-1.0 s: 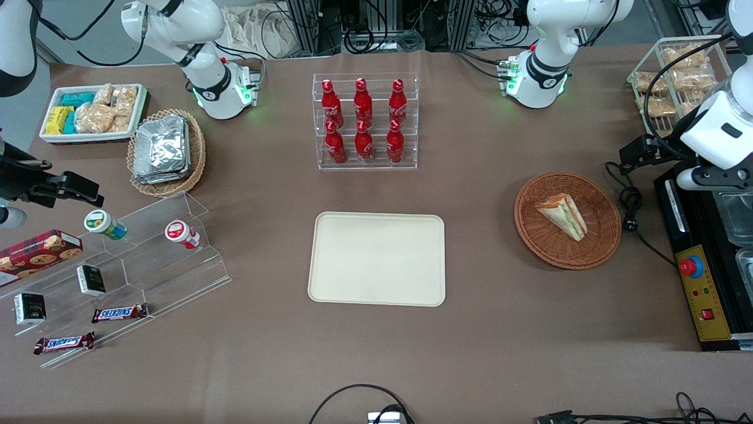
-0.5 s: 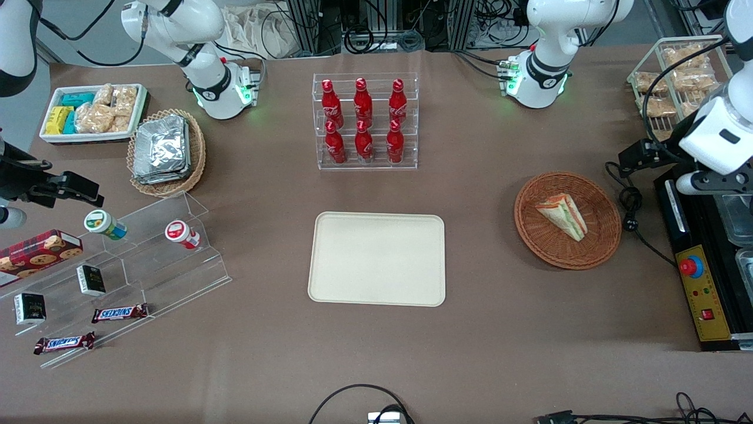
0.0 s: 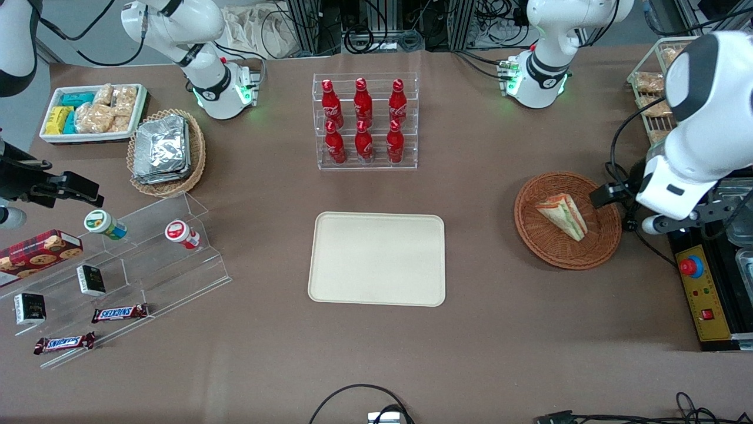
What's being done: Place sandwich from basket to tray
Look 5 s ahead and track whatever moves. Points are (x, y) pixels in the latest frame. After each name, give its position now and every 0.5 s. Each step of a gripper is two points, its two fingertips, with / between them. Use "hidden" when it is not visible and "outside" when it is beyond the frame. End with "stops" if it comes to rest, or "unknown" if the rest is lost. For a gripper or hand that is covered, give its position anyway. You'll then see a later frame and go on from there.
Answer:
wrapped triangular sandwich: (564, 216) (564, 216) (564, 216) (564, 216) (564, 216) (564, 216) (564, 216) (563, 216) (560, 219) (556, 223) (544, 228)
gripper: (596, 204)/(639, 193) (571, 215)/(604, 199) (565, 216)/(592, 198) (561, 216)/(584, 197) (555, 217)/(577, 198) (551, 219)/(572, 201) (551, 218)/(565, 206) (555, 216)/(561, 210) (564, 208)/(569, 206) (572, 205)/(578, 204) (539, 211)/(546, 211)

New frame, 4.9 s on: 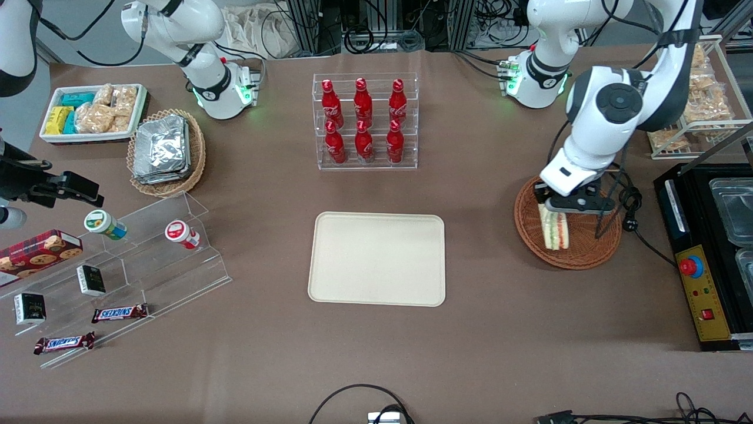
wrapped triangular sandwich: (554, 225) (517, 235) (483, 244) (453, 250) (430, 256) (421, 254) (417, 250) stops
gripper: (550, 209)/(557, 209) (514, 218)/(520, 219) (477, 226)/(483, 227) (450, 233)/(456, 234) (427, 242)/(433, 243) (418, 243)/(424, 243) (414, 240)/(421, 241) (406, 241)/(432, 244) (406, 253)/(439, 252) (435, 264)/(472, 259) (495, 260)/(535, 250)

